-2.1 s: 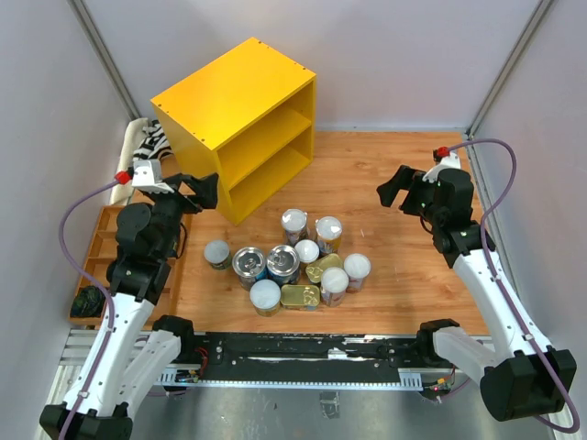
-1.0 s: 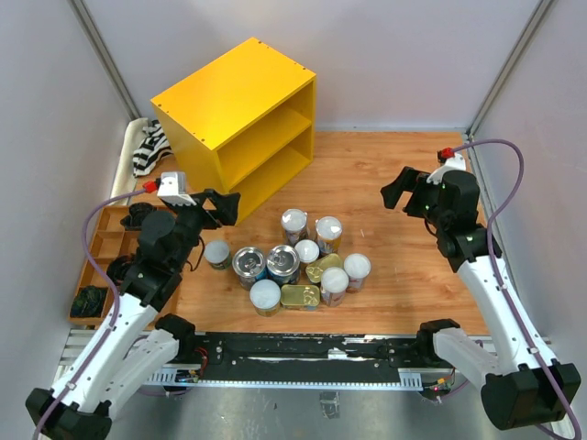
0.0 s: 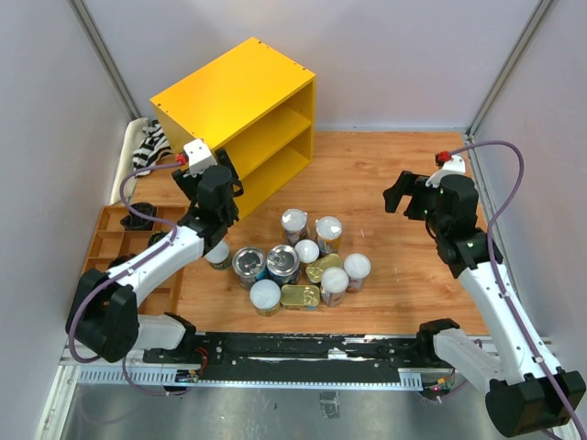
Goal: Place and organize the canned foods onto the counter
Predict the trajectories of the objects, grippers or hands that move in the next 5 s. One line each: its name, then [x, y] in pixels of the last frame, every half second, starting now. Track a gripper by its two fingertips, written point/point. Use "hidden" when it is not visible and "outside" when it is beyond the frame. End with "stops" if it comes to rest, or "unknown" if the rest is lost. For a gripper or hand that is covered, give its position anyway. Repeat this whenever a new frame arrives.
yellow shelf cabinet: [240, 128] [241, 126] [243, 122] [243, 127] [257, 137] [276, 142] [295, 146] [349, 153] [419, 162] [442, 171] [416, 162]
robot's left gripper: [188, 174]/[216, 159] [202, 164]/[218, 155] [209, 158]/[225, 152] [206, 167]/[223, 162] [207, 180]/[223, 178] [224, 175]/[239, 175] [236, 175]/[251, 178] [277, 148]/[289, 152] [350, 140]/[358, 147] [384, 137]/[389, 144] [357, 122]/[360, 125]
robot's right gripper: [386, 192]/[419, 196] [388, 194]/[421, 199] [388, 194]/[421, 199] [386, 191]/[419, 196] [376, 188]/[407, 193] [354, 163]/[381, 163] [359, 143]/[364, 143] [405, 162]/[409, 163] [463, 210]/[467, 213] [457, 218]/[479, 240] [365, 231]/[403, 229]

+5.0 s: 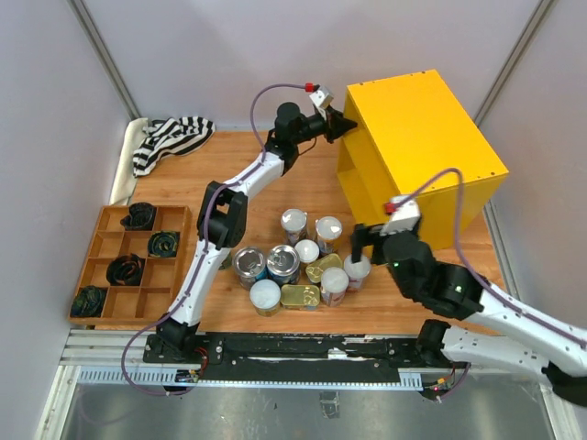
yellow shelf cabinet: [415, 161] [408, 160] [409, 159] [411, 159] [414, 158] [423, 160] [428, 162] [426, 164] [421, 166] [419, 171] [423, 177]
robot's left gripper: [354, 121]/[355, 123] [346, 118]/[348, 121] [347, 120]/[349, 122] [349, 119]/[351, 121] [353, 119]/[355, 122] [360, 123]/[362, 126] [366, 125]/[368, 127] [361, 126]/[362, 129] [358, 126]/[359, 129] [359, 126]/[361, 128] [368, 128]/[370, 131]
robot's right gripper: [351, 233]/[388, 226] [335, 155]/[379, 141] [453, 121]/[493, 132] [465, 157]/[495, 178] [467, 155]/[489, 179] [484, 162]/[511, 193] [506, 158]/[539, 190] [514, 142]/[547, 170] [496, 144]/[516, 165] [483, 153]/[505, 171] [487, 164]/[510, 184]

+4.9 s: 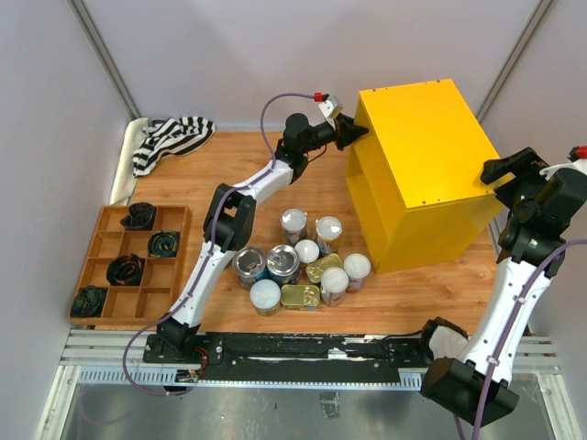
tall yellow and blue can with white lid: [294, 225] [294, 225] [294, 225] [294, 225] [294, 225] [295, 225] [296, 224] [298, 222] [299, 221] [300, 213] [304, 176]
robot's left gripper: [366, 128]/[368, 131] [369, 130]/[380, 147] [336, 142]/[349, 158] [303, 118]/[322, 140] [257, 159]/[283, 171] [269, 216]/[291, 231] [281, 225]/[300, 242] [292, 214]/[306, 228] [292, 212]/[307, 226] [295, 197]/[310, 210] [296, 158]/[313, 173]
robot's right gripper: [486, 162]/[510, 181] [480, 163]/[508, 187] [495, 139]/[526, 164] [494, 113]/[523, 140] [390, 100]/[429, 108] [385, 122]/[427, 124] [398, 130]/[441, 132] [398, 134]/[441, 137] [399, 135]/[442, 138] [404, 138]/[447, 140] [403, 138]/[447, 139]

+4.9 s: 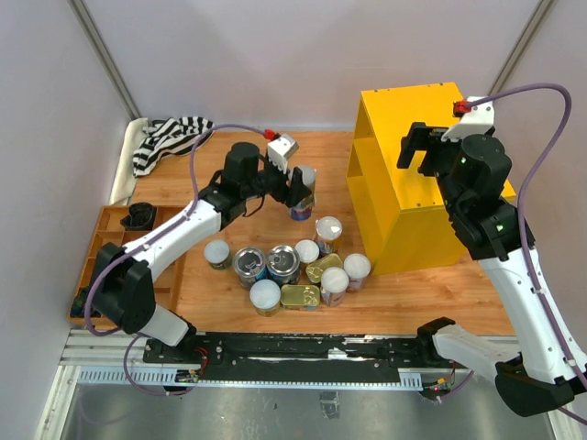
tall yellow and blue can with white lid: [303, 192] [309, 112] [333, 93] [356, 78] [384, 89] [397, 97] [398, 97] [401, 95] [405, 92] [409, 89] [409, 89]
robot's left gripper: [295, 177]/[311, 191] [303, 89]/[323, 109] [330, 70]/[349, 87] [347, 51]/[366, 71] [383, 65]/[399, 84] [395, 73]/[411, 92] [369, 51]/[394, 80] [309, 52]/[333, 76] [324, 80]/[345, 97] [333, 70]/[350, 89] [368, 80]/[381, 109]
robot's right gripper: [405, 138]/[449, 140] [387, 138]/[429, 134] [386, 138]/[428, 132] [360, 135]/[397, 124] [382, 127]/[423, 124] [410, 136]/[453, 139] [391, 130]/[431, 130] [380, 121]/[413, 125] [414, 113]/[445, 122] [395, 113]/[431, 115] [399, 109]/[426, 110]

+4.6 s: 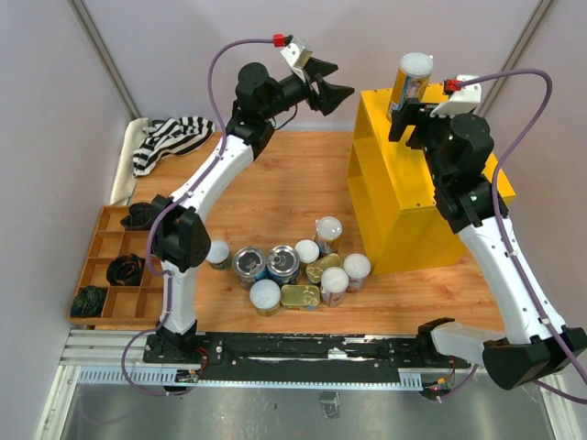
tall yellow and blue can with white lid: [409, 89] [409, 89] [409, 89] [409, 89] [409, 89] [416, 87] [431, 83] [446, 79] [453, 76] [455, 73] [456, 69]
robot's left gripper: [337, 69]/[354, 89] [369, 83]/[382, 112] [379, 85]/[385, 108] [368, 95]/[382, 121] [311, 79]/[329, 103] [310, 86]/[327, 108] [305, 88]/[323, 112] [301, 93]/[321, 115] stops
robot's right gripper: [396, 111]/[431, 113] [400, 109]/[427, 109] [405, 102]/[429, 100] [385, 105]/[421, 105] [380, 89]/[419, 100] [400, 95]/[425, 101] [423, 92]/[448, 97] [437, 90]/[462, 95] [442, 84]/[466, 88] [440, 79]/[464, 84] [444, 78]/[468, 82]

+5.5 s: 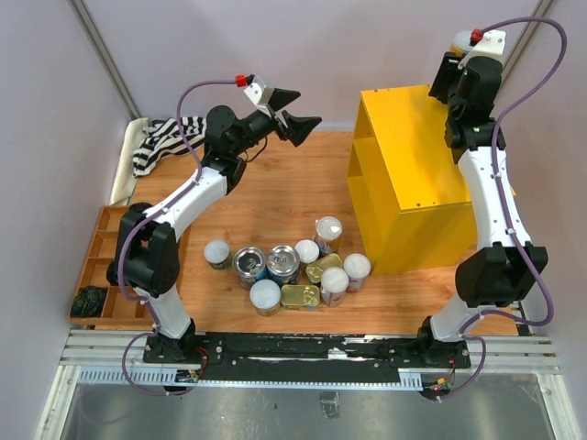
tall orange can with white lid: [328, 235] [328, 235] [328, 235] [328, 235] [328, 235] [328, 234] [327, 229] [325, 224] [324, 219] [322, 215] [320, 211]
robot's left gripper: [299, 94]/[320, 117] [296, 98]/[317, 121] [287, 119]/[308, 142] [292, 187]/[312, 211] [305, 212]/[326, 233] [319, 211]/[341, 231] [322, 219]/[342, 237] [321, 209]/[333, 229] [325, 198]/[334, 226] [306, 202]/[321, 227] [288, 193]/[309, 211]
robot's right gripper: [442, 75]/[466, 80] [433, 81]/[473, 87] [443, 106]/[484, 116] [417, 149]/[457, 154] [413, 154]/[452, 159] [415, 155]/[455, 160] [416, 157]/[457, 162] [410, 158]/[450, 161] [407, 158]/[446, 159] stops

